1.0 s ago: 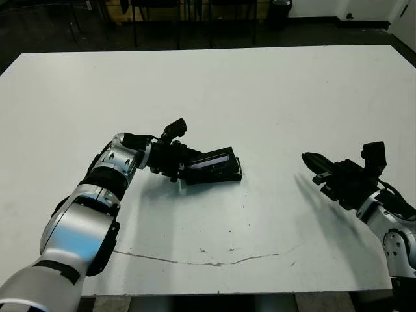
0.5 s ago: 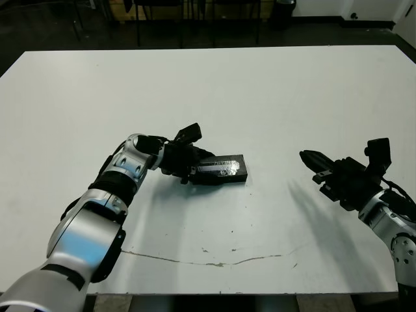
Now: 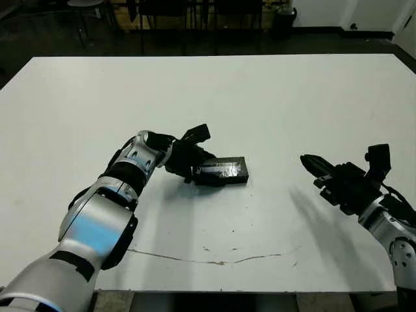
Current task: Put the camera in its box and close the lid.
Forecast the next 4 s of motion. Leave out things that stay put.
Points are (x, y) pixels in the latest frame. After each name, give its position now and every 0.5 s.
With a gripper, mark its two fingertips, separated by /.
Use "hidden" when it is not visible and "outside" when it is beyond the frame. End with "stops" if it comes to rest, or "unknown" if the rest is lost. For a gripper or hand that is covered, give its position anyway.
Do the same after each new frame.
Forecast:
black box lid: (221, 171) (218, 170) (215, 169) stops
left gripper: (226, 182)/(217, 159) (207, 158)/(189, 139) (188, 133)/(162, 119) (169, 109)/(134, 99) (207, 108)/(198, 107) (201, 163)/(197, 163) (170, 139)/(166, 139) (140, 116)/(136, 116) (122, 101)/(118, 101)
right gripper: (300, 157)/(304, 155) (298, 158)/(301, 155) (295, 158)/(299, 156) (292, 159)/(296, 156) (289, 159)/(292, 156) (284, 159)/(288, 156) (286, 149)/(290, 146) (288, 139)/(291, 137) (289, 133)/(292, 131)

